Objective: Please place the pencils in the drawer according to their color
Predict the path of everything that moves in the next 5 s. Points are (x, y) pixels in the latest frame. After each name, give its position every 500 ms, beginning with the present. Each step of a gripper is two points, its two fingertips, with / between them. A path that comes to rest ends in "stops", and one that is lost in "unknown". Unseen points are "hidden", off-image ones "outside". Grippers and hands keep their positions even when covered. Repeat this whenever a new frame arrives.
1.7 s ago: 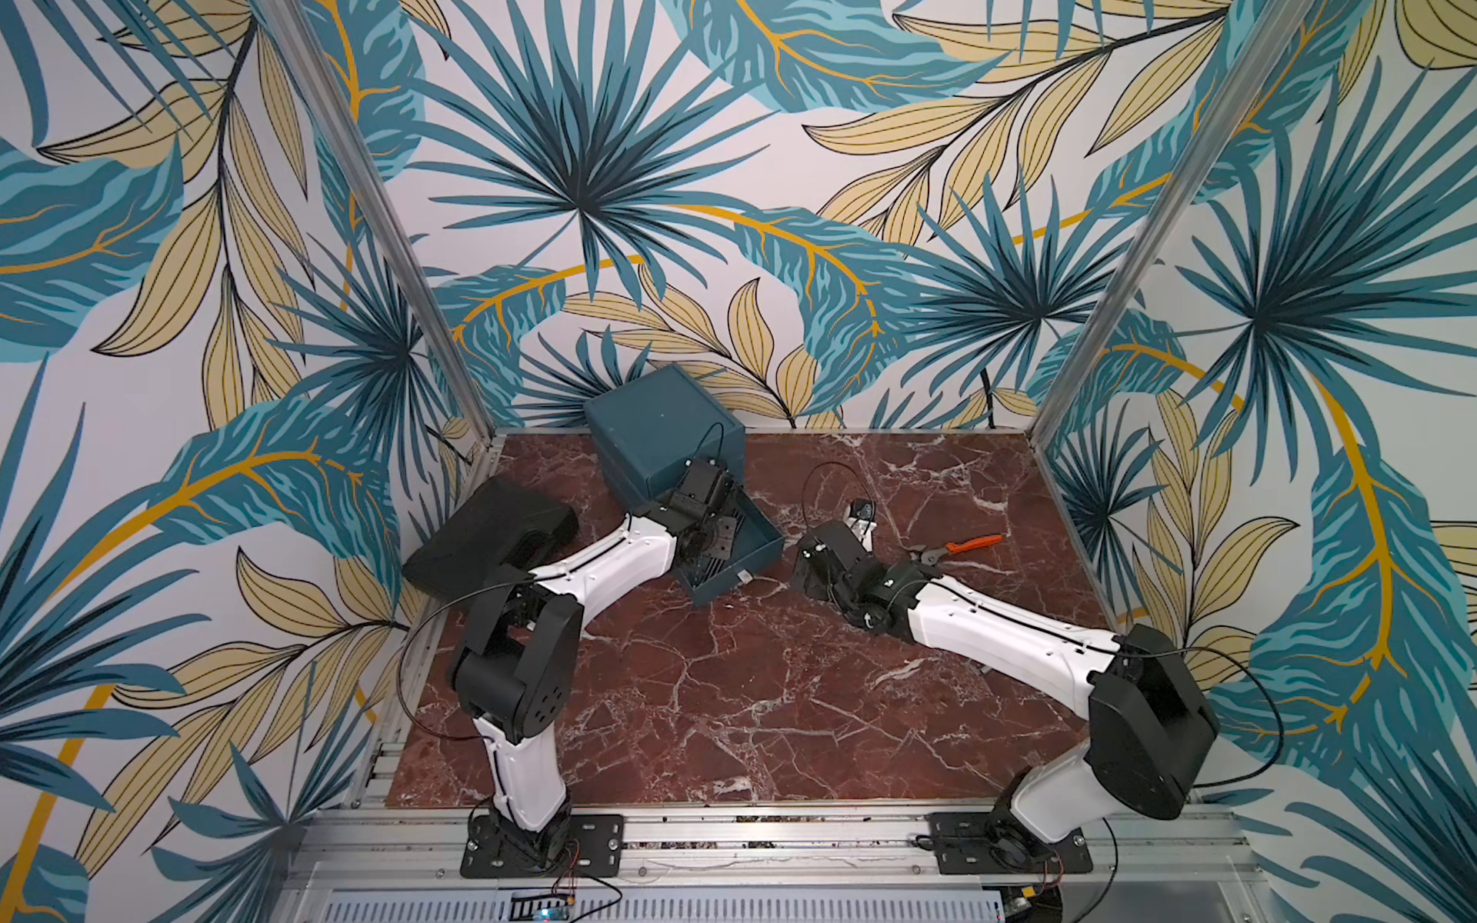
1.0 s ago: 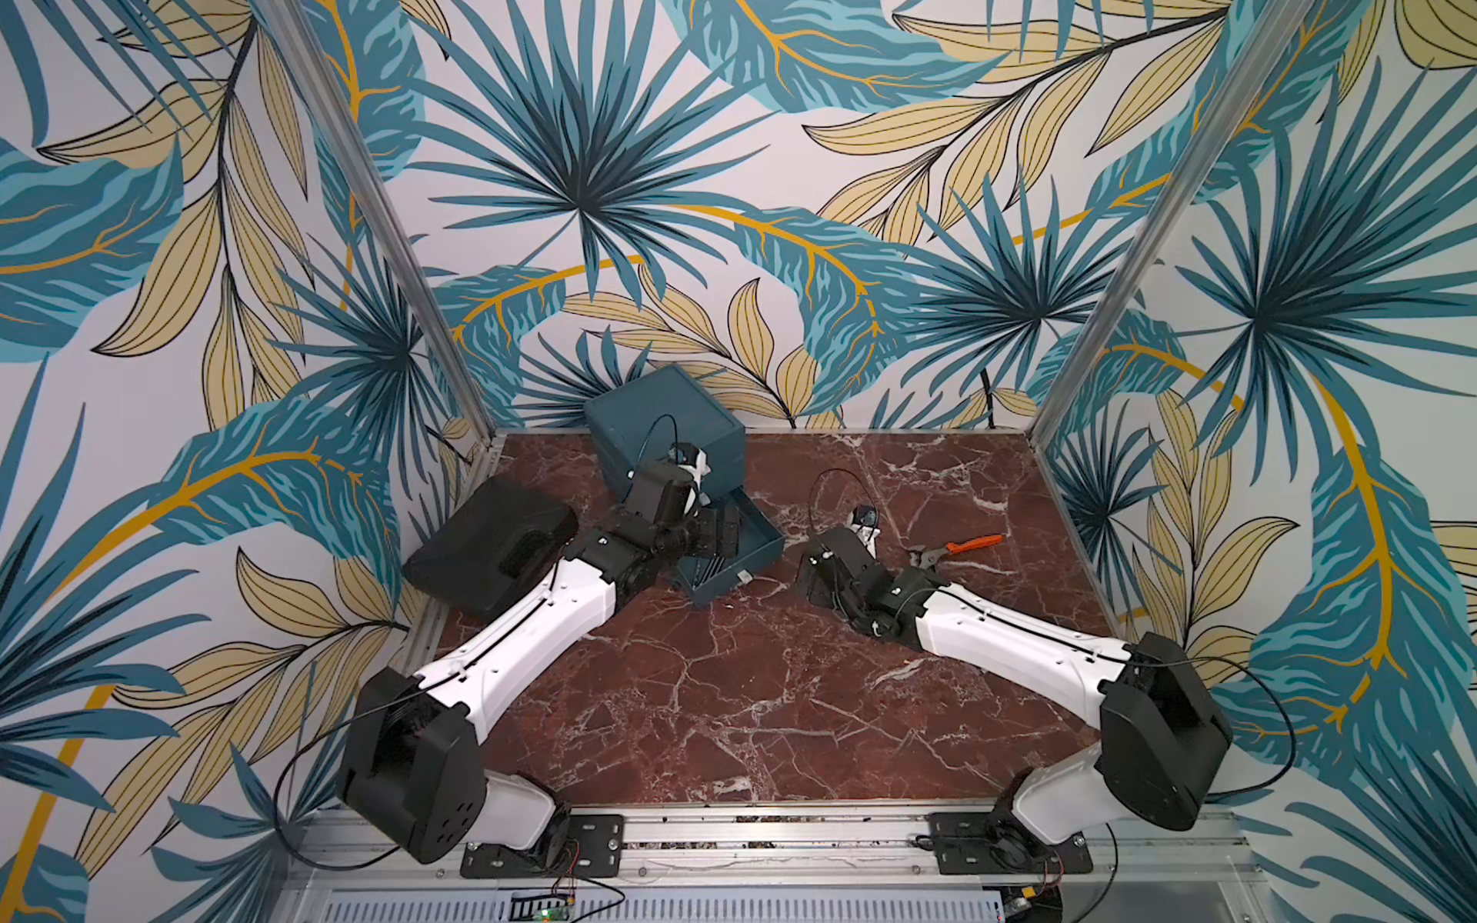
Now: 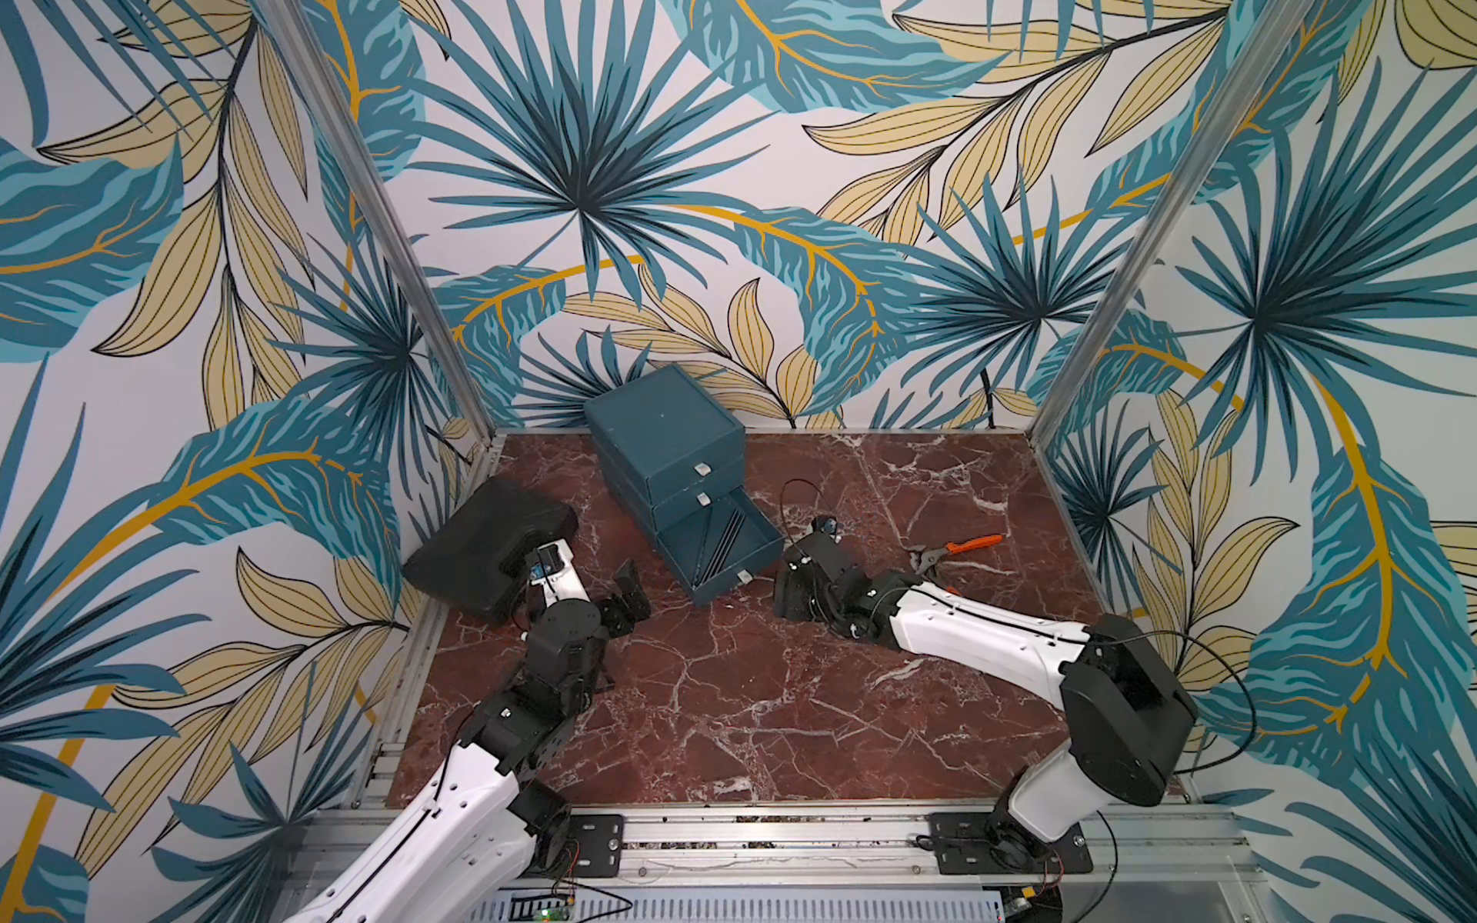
teal drawer holding dark pencils: (720, 542) (717, 540) (715, 537) (711, 534) (708, 530) (703, 524) (696, 515) (689, 505) (686, 500) stops
robot's left gripper: (571, 581)/(633, 562) (555, 617)/(613, 590) stops
robot's right gripper: (776, 589)/(823, 590) (744, 600)/(784, 596) (726, 587)/(762, 582) (731, 584)/(756, 580) (732, 579)/(752, 577) (718, 557)/(738, 556) (711, 537)/(735, 538) (707, 521)/(743, 528) (708, 517)/(744, 528) stops

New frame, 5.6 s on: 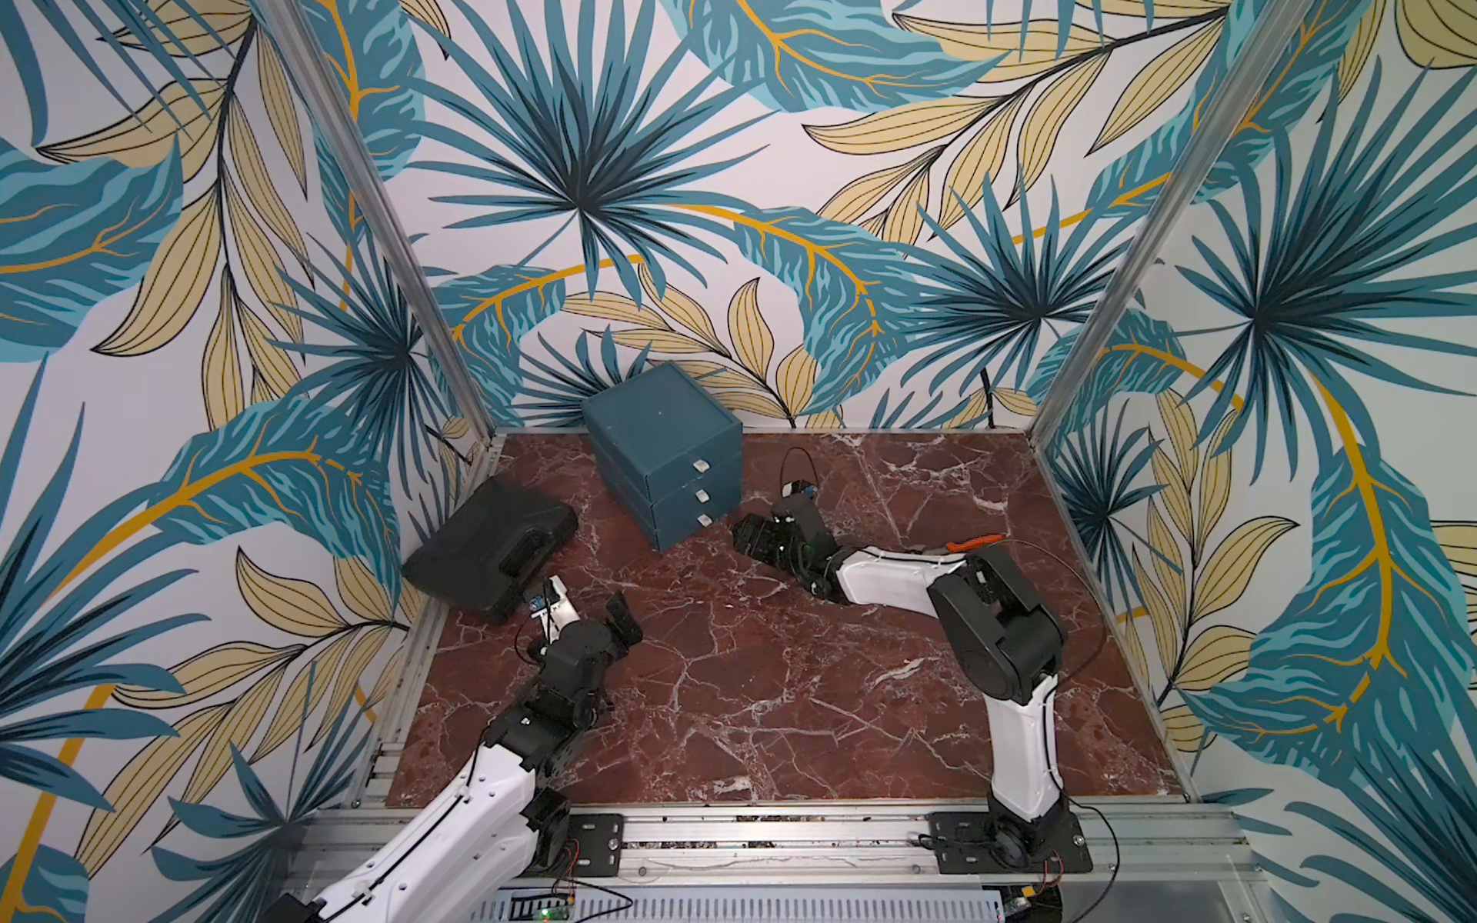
robot's left gripper: (564, 622)/(620, 596) (554, 612)/(614, 589) (525, 588)/(586, 563) (500, 570)/(560, 548) (530, 556)/(588, 548) (549, 551)/(605, 552) stops
robot's right gripper: (734, 528)/(773, 543) (786, 520)/(837, 534) (868, 517)/(929, 533) (921, 521)/(985, 539) (937, 523)/(998, 544) (929, 512)/(991, 530) (935, 524)/(998, 534) (931, 552)/(992, 558) (918, 557)/(976, 556) (926, 544)/(984, 548) (926, 545)/(983, 548)

